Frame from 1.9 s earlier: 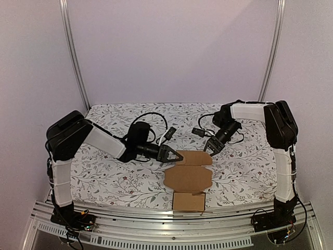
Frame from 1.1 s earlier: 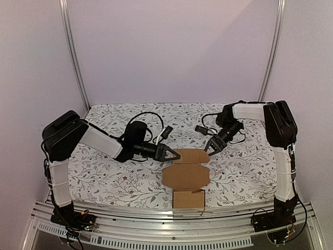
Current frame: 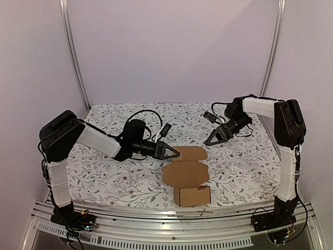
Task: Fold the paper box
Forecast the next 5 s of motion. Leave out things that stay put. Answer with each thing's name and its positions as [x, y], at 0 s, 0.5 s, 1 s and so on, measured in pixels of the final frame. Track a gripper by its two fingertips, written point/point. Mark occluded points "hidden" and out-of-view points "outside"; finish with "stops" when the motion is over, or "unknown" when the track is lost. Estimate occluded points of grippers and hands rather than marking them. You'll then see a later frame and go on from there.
brown cardboard box: [188, 178] [188, 178] [190, 180] [188, 182] [190, 184] [193, 185] [199, 186] [201, 187] [199, 184] [199, 182] [200, 178]
robot's left gripper: [178, 154]/[179, 154] [179, 153]/[179, 153] [179, 151]/[183, 152] [176, 137]/[181, 144] [180, 151]/[183, 156] [183, 160]/[183, 160] [186, 159]/[186, 159] [186, 159]/[186, 159] [184, 157]/[184, 157] [184, 155]/[184, 155] [183, 154]/[183, 154]
robot's right gripper: [208, 144]/[206, 145] [205, 155]/[206, 156] [203, 159]/[203, 159] [203, 158]/[204, 158] [203, 160]/[203, 160] [203, 161]/[203, 161] [205, 144]/[206, 144] [203, 148]/[202, 147] [203, 148]/[200, 145] [200, 151]/[197, 148] [206, 145]/[203, 143]

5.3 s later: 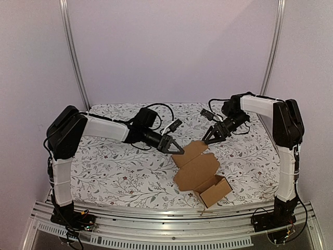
brown cardboard box: [201, 176] [201, 175] [201, 173] [202, 173] [202, 172] [205, 172] [209, 171] [213, 170] [214, 171] stops
robot's left gripper: [183, 152]/[183, 152] [183, 150]/[183, 150] [182, 152]/[182, 151] [182, 152]/[182, 152] [182, 152]/[182, 152] [174, 158]/[178, 156] [158, 165]/[162, 162] [160, 163]/[163, 160] [161, 161]/[163, 159] [174, 162]/[175, 162] [189, 168]/[190, 168]
robot's right gripper: [206, 143]/[203, 142] [207, 149]/[207, 150] [204, 148]/[206, 148] [202, 146]/[205, 145] [201, 146]/[201, 146] [195, 149]/[196, 149] [193, 154]/[193, 153] [196, 160]/[196, 158] [197, 162]/[198, 156] [197, 160]/[200, 152] [197, 145]/[201, 138]

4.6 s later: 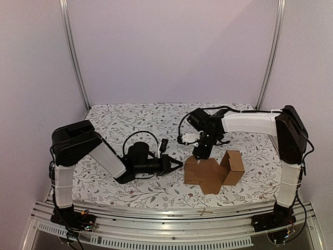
brown cardboard box: [215, 172] [215, 172] [216, 173] [213, 174] [212, 174] [211, 174] [210, 172] [207, 170] [206, 171] [208, 172] [210, 172]
robot's left gripper: [182, 165]/[182, 164] [191, 171]/[191, 171] [191, 173]/[191, 173] [192, 176]/[192, 176] [192, 172]/[192, 172] [185, 183]/[185, 183] [185, 183]/[185, 183] [182, 181]/[182, 181] [178, 174]/[181, 175] [157, 159]/[169, 162] [170, 159]/[179, 164]
robot's right gripper: [198, 158]/[201, 150] [195, 149]/[199, 144] [194, 159]/[198, 153] [194, 160]/[197, 155] [193, 156]/[196, 152] [187, 158]/[191, 153] [184, 162]/[188, 158] [184, 168]/[187, 164] [187, 164]/[190, 159] [201, 169]/[202, 166] [200, 175]/[201, 173]

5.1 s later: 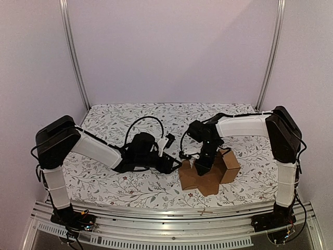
brown cardboard box: [210, 172] [210, 172] [210, 173] [210, 174] [206, 171] [199, 167] [202, 169] [207, 172] stops
robot's left gripper: [173, 160]/[181, 165] [180, 160]/[186, 165] [184, 163]/[188, 166] [186, 168]/[187, 168] [180, 172]/[180, 172] [174, 175]/[174, 175] [178, 181]/[178, 181] [183, 185]/[183, 186] stops
robot's right gripper: [200, 175]/[201, 172] [200, 169]/[202, 165] [207, 157]/[209, 152] [215, 158]/[218, 153] [215, 157]/[217, 151] [203, 168]/[205, 162] [197, 173]/[199, 168] [200, 164]/[202, 158] [214, 152]/[220, 142] [216, 155]/[222, 146] [218, 156]/[224, 146]

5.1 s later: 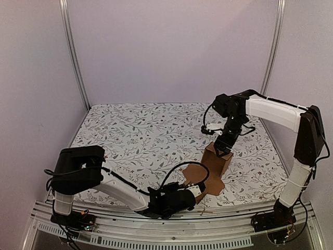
brown cardboard box: [209, 171] [209, 171] [208, 170] [208, 169] [206, 167] [206, 167] [207, 167] [210, 167] [210, 167] [211, 167] [216, 165]
robot's left gripper: [183, 186]/[183, 187] [183, 186]/[183, 187] [183, 185]/[183, 187] [178, 176]/[186, 189] [168, 172]/[170, 173] [178, 175]/[179, 175] [181, 171]/[182, 171] [186, 173]/[187, 173] [195, 176]/[196, 176] [198, 179]/[199, 180] [188, 173]/[194, 176]

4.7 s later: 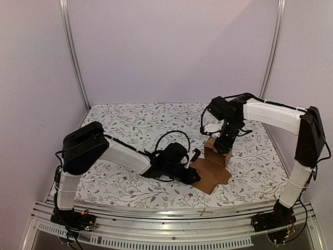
brown cardboard box: [211, 167] [219, 163] [228, 160] [228, 160] [229, 160] [229, 160] [230, 162] [218, 161] [211, 160] [207, 159] [203, 159]
robot's left gripper: [198, 179]/[199, 180] [176, 147]/[185, 151] [147, 152]/[167, 157] [173, 165]/[192, 171] [176, 168]/[193, 172] [144, 163]/[160, 164] [129, 163]/[144, 163] [126, 162]/[142, 163] [144, 159]/[161, 162] [172, 156]/[189, 160] [178, 157]/[189, 158]
robot's right gripper: [219, 153]/[225, 143] [227, 151]/[235, 142] [242, 153]/[252, 151] [248, 143]/[258, 139] [235, 135]/[238, 125] [213, 165]/[210, 154] [210, 170]/[208, 165] [200, 149]/[200, 149] [208, 136]/[208, 136] [207, 138]/[208, 138] [209, 134]/[210, 134]

